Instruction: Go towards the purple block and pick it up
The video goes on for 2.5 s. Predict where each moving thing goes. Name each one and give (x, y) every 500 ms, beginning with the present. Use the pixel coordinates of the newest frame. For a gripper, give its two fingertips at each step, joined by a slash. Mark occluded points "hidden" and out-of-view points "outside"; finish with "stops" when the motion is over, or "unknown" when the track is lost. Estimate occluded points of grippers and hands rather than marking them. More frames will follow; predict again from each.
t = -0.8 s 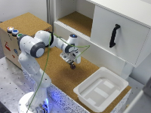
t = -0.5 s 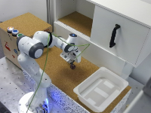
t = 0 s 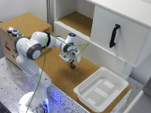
gripper: (72, 61)/(72, 61) (73, 61)/(72, 60) (77, 63)/(71, 60) (78, 66)/(72, 62) (77, 65)/(70, 61) (75, 65)/(71, 62)

